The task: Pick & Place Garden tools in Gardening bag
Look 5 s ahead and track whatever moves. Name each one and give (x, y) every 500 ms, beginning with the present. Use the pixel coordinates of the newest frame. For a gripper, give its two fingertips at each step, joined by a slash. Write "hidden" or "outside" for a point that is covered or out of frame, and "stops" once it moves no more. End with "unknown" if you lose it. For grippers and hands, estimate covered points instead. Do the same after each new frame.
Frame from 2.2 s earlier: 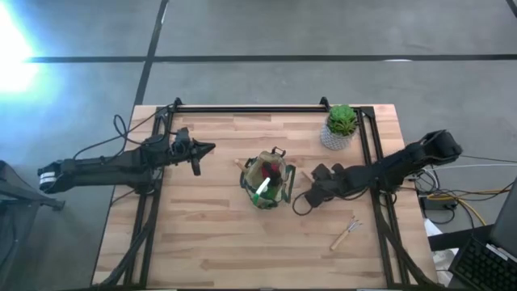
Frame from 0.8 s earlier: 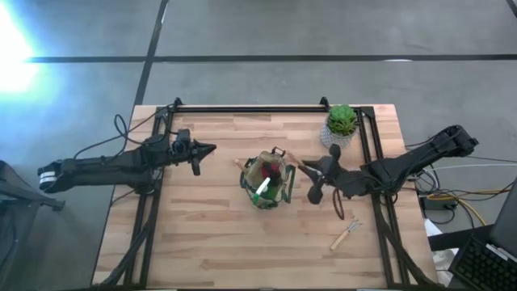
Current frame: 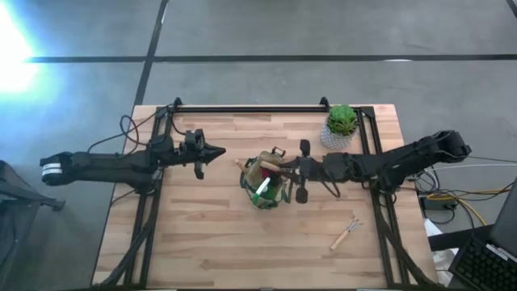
wooden-handled trowel: (278, 169) (273, 168) (268, 168) (264, 168) (264, 171) (265, 169) (266, 172) (263, 173) (261, 174) stops
robot's right gripper: (276, 171)/(276, 169) (265, 165)/(265, 162) (260, 162)/(261, 160) (256, 170)/(257, 168) (262, 174)/(261, 171) (265, 170)/(265, 168) (267, 174)/(265, 172) (260, 174)/(259, 172) (262, 173)/(261, 171) (262, 178)/(261, 176) (262, 179)/(261, 177)

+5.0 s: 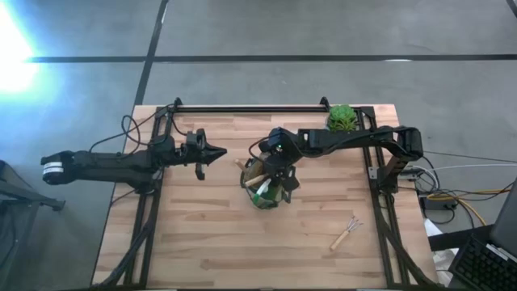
robot's left gripper: (227, 151)/(227, 152) (227, 151)/(227, 151) (227, 151)/(227, 151) (227, 151)/(227, 151) (227, 151)/(227, 152) (227, 151)/(227, 152) (227, 151)/(227, 151) (222, 132)/(222, 132) (221, 131)/(222, 132) (224, 136)/(224, 137) (224, 137)/(225, 138)
robot's right gripper: (262, 179)/(261, 177) (262, 177)/(261, 175) (263, 177)/(262, 175) (264, 178)/(261, 171) (263, 177)/(260, 169) (272, 183)/(269, 176) (292, 194)/(291, 188) (329, 200)/(333, 199) (336, 217)/(341, 218) (341, 236)/(346, 236) (333, 246)/(338, 246)

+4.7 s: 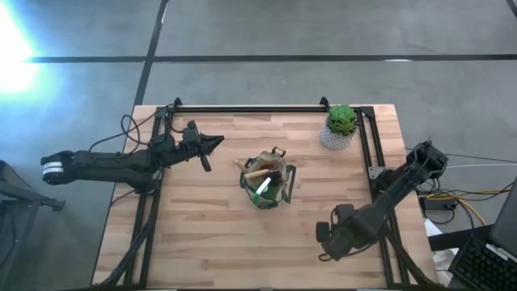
wooden-handled hand rake: hidden hidden hidden hidden hidden (343, 234) (343, 234) (342, 234) (341, 232) (340, 221) (330, 190)
robot's right gripper: (340, 237)/(345, 237) (338, 242)/(342, 242) (338, 243)/(343, 244) (340, 241)/(345, 241) (339, 238)/(346, 239) (338, 233)/(346, 234) (337, 230)/(345, 231) (337, 228)/(343, 229) (339, 229)/(341, 229) (338, 230)/(341, 230) (326, 185)/(328, 185)

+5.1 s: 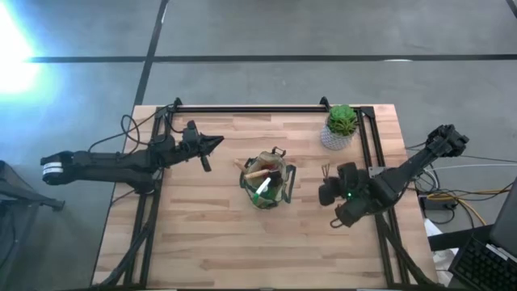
wooden-handled hand rake: (328, 184) (332, 154) (334, 155) (338, 143) (337, 130) (322, 129) (310, 145) (305, 158) (304, 165) (295, 166) (291, 167)
robot's right gripper: (325, 180)/(327, 180) (328, 150)/(330, 148) (331, 156)/(333, 155) (335, 149)/(337, 147) (340, 129)/(342, 127) (320, 130)/(320, 127) (309, 147)/(309, 144) (305, 158)/(305, 156) (303, 167)/(303, 165) (293, 168)/(293, 166) (289, 169)/(289, 168)

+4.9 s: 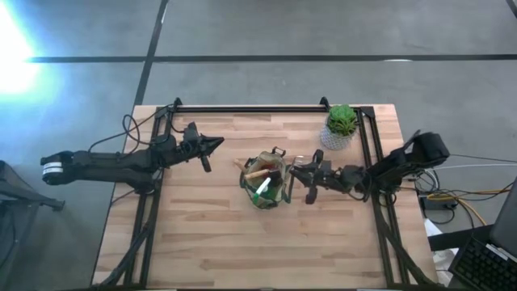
wooden-handled hand rake: (292, 167) (288, 168) (289, 168) (288, 171) (289, 175) (287, 179) (289, 179) (290, 179) (292, 179) stops
robot's right gripper: (289, 169)/(290, 168) (286, 170)/(287, 168) (287, 168)/(288, 166) (286, 172)/(287, 170) (286, 179)/(287, 177) (284, 182)/(284, 180) (284, 182)/(284, 180) (284, 183)/(284, 179) (286, 184)/(287, 178) (290, 186)/(291, 180) (294, 184)/(295, 177)

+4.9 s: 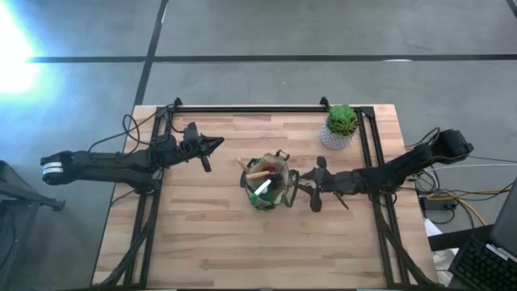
robot's right gripper: (293, 185)/(294, 178) (294, 186)/(296, 176) (294, 189)/(295, 178) (298, 188)/(300, 176) (305, 187)/(306, 175) (310, 189)/(309, 177) (323, 182)/(323, 173) (325, 170)/(325, 170) (329, 169)/(329, 169) stops

